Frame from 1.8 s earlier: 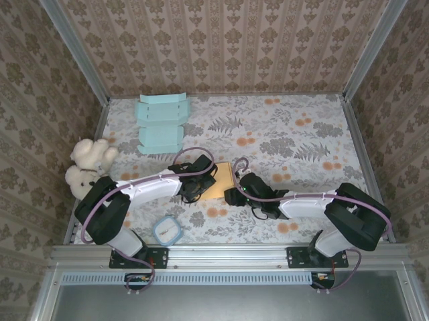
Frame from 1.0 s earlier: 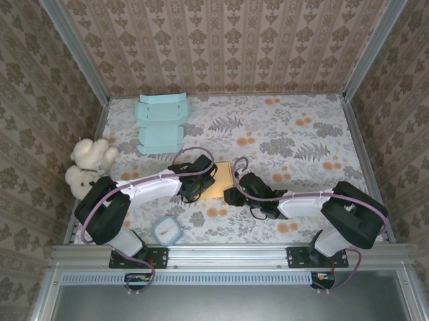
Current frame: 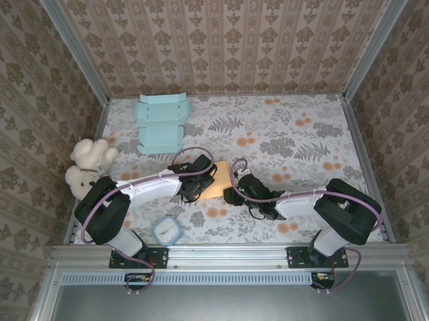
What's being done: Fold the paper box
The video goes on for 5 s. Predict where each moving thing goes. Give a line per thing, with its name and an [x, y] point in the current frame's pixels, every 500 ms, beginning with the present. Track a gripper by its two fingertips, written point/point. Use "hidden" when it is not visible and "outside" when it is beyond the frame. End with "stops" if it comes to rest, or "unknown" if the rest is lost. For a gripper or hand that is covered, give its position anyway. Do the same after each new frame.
orange paper box: [213, 180] [212, 180] [211, 176] [209, 174] [208, 176] [207, 177] [207, 177] [208, 177] [209, 178] [207, 173] [198, 170]
robot's left gripper: [193, 192]/[206, 181] [193, 192]/[206, 181] [193, 191]/[205, 179] [193, 187]/[205, 176] [193, 189]/[206, 178] [188, 155]/[204, 148] [202, 153]/[215, 150] [205, 154]/[216, 151] [212, 155]/[223, 153] [233, 160]/[241, 158] [215, 152]/[225, 149]
robot's right gripper: [225, 192]/[234, 190] [225, 191]/[233, 189] [224, 186]/[234, 183] [221, 182]/[232, 178] [228, 180]/[238, 177] [237, 177]/[237, 177] [234, 175]/[234, 175] [232, 176]/[232, 176] [232, 176]/[232, 176] [232, 173]/[232, 173] [241, 175]/[241, 175]

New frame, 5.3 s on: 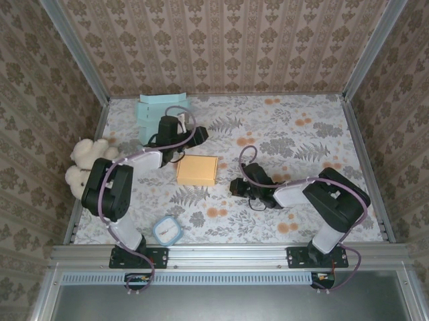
orange paper box: [197, 170] [200, 171] [204, 171] [209, 170] [211, 169] [216, 168] [221, 167] [221, 167] [222, 167] [223, 167] [227, 162]
robot's left gripper: [195, 137]/[207, 133] [189, 148]/[200, 143] [194, 163]/[206, 160] [186, 171]/[200, 167] [193, 176]/[206, 174] [198, 176]/[212, 174] [200, 168]/[214, 164] [192, 167]/[206, 162] [197, 181]/[211, 176] [202, 176]/[216, 171] [207, 167]/[220, 162]
robot's right gripper: [231, 186]/[231, 186] [209, 187]/[209, 187] [220, 174]/[220, 174] [228, 182]/[229, 182] [222, 189]/[222, 189] [221, 189]/[221, 189] [222, 188]/[222, 188] [239, 164]/[250, 164] [232, 152]/[244, 151] [229, 157]/[239, 156] [235, 159]/[244, 159]

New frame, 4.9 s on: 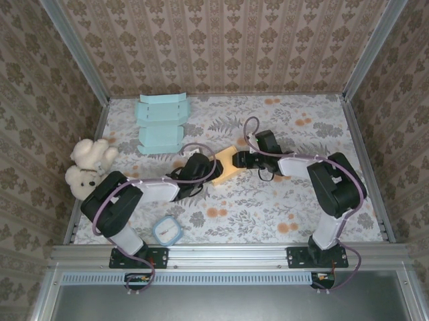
orange paper box: [224, 166] [241, 144] [254, 142] [266, 140] [276, 138] stops
light blue paper box: [162, 124] [162, 124] [162, 124] [162, 124] [162, 124] [162, 124] [160, 123] [160, 122] [160, 122] [171, 131] [191, 145]
robot's left gripper: [205, 171]/[218, 165] [222, 146]/[236, 141] [247, 128]/[261, 126] [255, 131]/[268, 129] [252, 134]/[266, 132] [200, 130]/[216, 128] [169, 137]/[183, 133] [171, 132]/[186, 130] [174, 133]/[179, 133] [190, 139]/[190, 139] [214, 160]/[214, 160]
robot's right gripper: [232, 160]/[241, 160] [251, 143]/[261, 145] [273, 138]/[284, 142] [284, 131]/[294, 136] [286, 131]/[297, 137] [256, 140]/[267, 143] [234, 150]/[245, 150] [230, 153]/[242, 152] [228, 155]/[239, 154] [230, 157]/[241, 155] [253, 156]/[266, 155]

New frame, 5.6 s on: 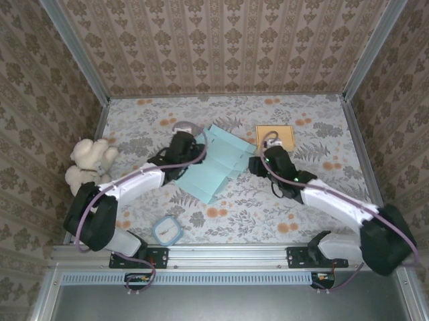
light blue paper box: [214, 163] [212, 164] [212, 165] [212, 166] [221, 169] [231, 170] [231, 171] [229, 173] [228, 174] [231, 168] [233, 169]
robot's left gripper: [192, 150]/[202, 149] [174, 146]/[183, 143] [173, 149]/[182, 146] [164, 149]/[174, 146] [167, 152]/[177, 149] [182, 153]/[192, 151] [197, 144]/[208, 143] [205, 147]/[205, 147] [198, 149]/[198, 149] [199, 144]/[199, 144] [202, 145]/[202, 145]
robot's right gripper: [253, 160]/[266, 160] [220, 149]/[231, 149] [210, 163]/[219, 163] [196, 182]/[205, 180] [207, 186]/[215, 183] [225, 186]/[234, 183] [235, 174]/[246, 171] [236, 160]/[247, 155] [229, 138]/[234, 127] [241, 145]/[243, 135] [250, 141]/[251, 132]

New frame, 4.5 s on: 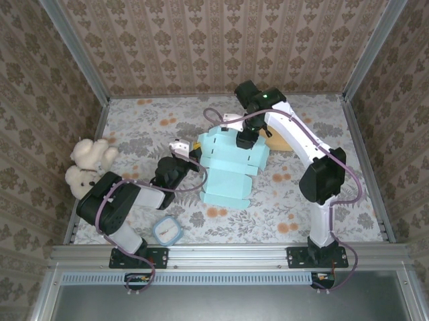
robot's left gripper: [199, 144]/[199, 144] [202, 145]/[202, 145] [203, 146]/[203, 146] [204, 147]/[204, 147] [204, 147]/[204, 147] [195, 148]/[203, 150] [219, 146]/[224, 148] [206, 144]/[210, 144] [210, 136]/[213, 136] [228, 140]/[231, 140] [207, 144]/[211, 144]
robot's right gripper: [241, 145]/[243, 135] [250, 141]/[251, 132] [252, 141]/[252, 133] [253, 144]/[253, 139] [252, 144]/[253, 142] [254, 144]/[254, 143] [255, 143]/[255, 143] [254, 145]/[254, 145] [252, 146]/[252, 146] [249, 146]/[249, 146] [247, 146]/[247, 146]

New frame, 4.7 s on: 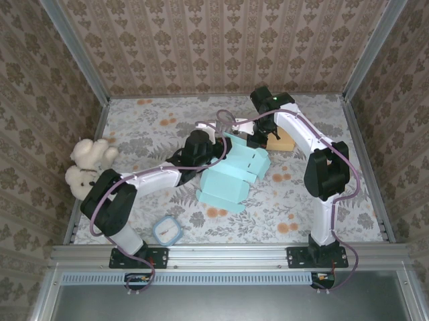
light blue paper box: [230, 171] [229, 173] [230, 170] [231, 169] [230, 172] [229, 179] [229, 187] [220, 179] stops
robot's left gripper: [226, 139]/[230, 140] [198, 150]/[201, 150] [199, 155]/[202, 155] [219, 156]/[221, 156] [206, 156]/[209, 156] [177, 161]/[181, 161] [175, 168]/[179, 168] [171, 166]/[176, 166] [171, 170]/[175, 170] [179, 172]/[183, 172] [178, 177]/[187, 178]
robot's right gripper: [248, 146]/[248, 145] [247, 146]/[247, 146] [248, 145]/[248, 145] [248, 144]/[248, 144] [247, 144]/[247, 144] [234, 147]/[234, 147] [227, 154]/[227, 153] [220, 152]/[220, 151] stops

